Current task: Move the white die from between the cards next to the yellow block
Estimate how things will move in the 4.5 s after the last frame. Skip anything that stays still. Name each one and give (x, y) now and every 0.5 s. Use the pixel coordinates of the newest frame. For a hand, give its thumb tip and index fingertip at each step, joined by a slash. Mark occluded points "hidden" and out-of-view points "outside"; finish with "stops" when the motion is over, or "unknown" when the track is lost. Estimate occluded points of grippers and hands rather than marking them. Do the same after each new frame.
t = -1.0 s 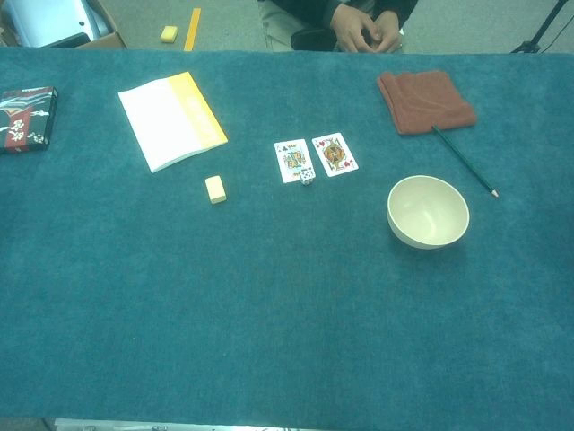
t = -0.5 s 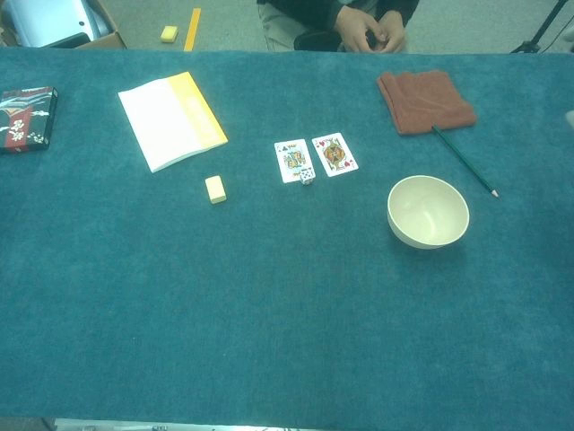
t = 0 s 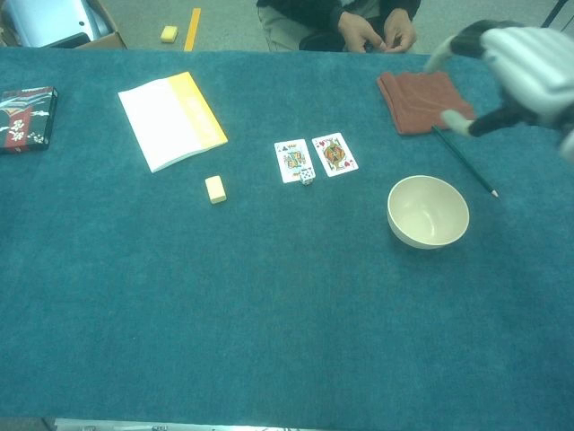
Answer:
white die: (307, 176) (307, 176) (307, 176) (307, 176) (307, 176) (304, 169) (306, 152) (252, 180) (221, 220) (216, 229)
robot hand: (444, 115)/(427, 70) (363, 141)/(354, 109) (321, 169)/(315, 143) (314, 181)/(308, 160) (309, 184)/(306, 168) (305, 176)/(304, 161) (306, 158)/(306, 143) (298, 118)/(285, 77) (351, 98)/(335, 47) (489, 107)/(480, 50)
human hand on the left: (385, 48)/(364, 53) (383, 48)/(367, 53) (379, 45)/(369, 51) (377, 44)/(368, 51) (389, 40)/(391, 49) (397, 39)/(399, 46) (403, 39)/(403, 45) (404, 40)/(400, 48) (401, 41)/(396, 50) (375, 36)/(375, 43)
human hand on the right: (389, 45)/(390, 51) (389, 47)/(392, 50) (387, 45)/(384, 49) (384, 42)/(381, 46) (396, 40)/(394, 45) (404, 38)/(403, 44) (410, 36)/(408, 42) (409, 34)/(408, 40) (406, 35)/(405, 41) (382, 35)/(379, 41)

